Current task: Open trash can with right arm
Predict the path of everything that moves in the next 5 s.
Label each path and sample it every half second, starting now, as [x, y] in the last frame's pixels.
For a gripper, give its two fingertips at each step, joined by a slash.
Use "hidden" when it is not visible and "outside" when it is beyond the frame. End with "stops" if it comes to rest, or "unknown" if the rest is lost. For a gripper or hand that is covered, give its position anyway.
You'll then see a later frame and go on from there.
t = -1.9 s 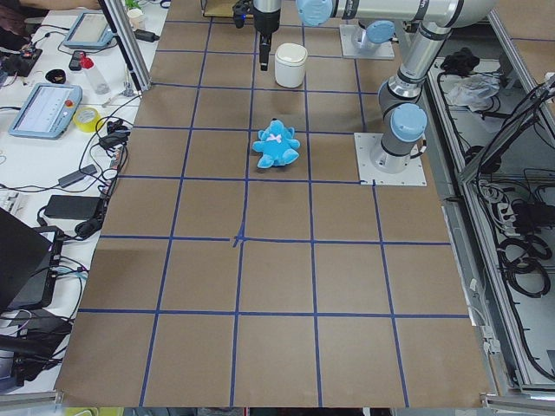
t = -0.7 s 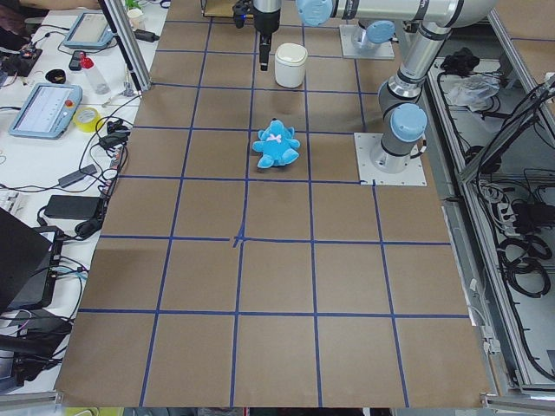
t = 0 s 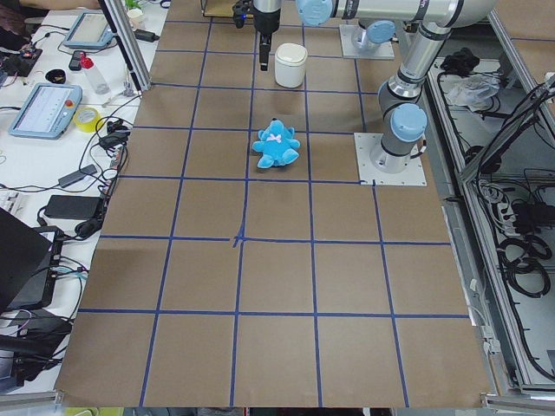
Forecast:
right gripper: outside outside outside outside outside [292, 41]/[294, 40] [292, 42]/[294, 41] [292, 45]/[294, 44] [292, 48]/[294, 47] [290, 44]/[291, 43] [284, 32]/[286, 31]

